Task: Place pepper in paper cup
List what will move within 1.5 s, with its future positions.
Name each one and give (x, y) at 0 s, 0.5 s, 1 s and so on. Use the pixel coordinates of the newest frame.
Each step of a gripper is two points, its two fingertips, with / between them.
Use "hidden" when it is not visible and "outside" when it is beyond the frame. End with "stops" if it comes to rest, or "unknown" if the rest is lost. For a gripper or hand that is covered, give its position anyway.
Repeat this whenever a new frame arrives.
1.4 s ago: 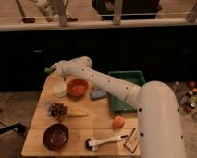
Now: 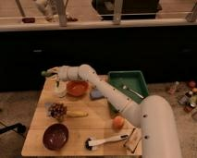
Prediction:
green pepper: (47, 74) (51, 76) (54, 79) (56, 78)
robot's right gripper: (48, 75)/(48, 73) (52, 78)/(52, 76) (54, 84)/(57, 74) (55, 88)/(61, 70)

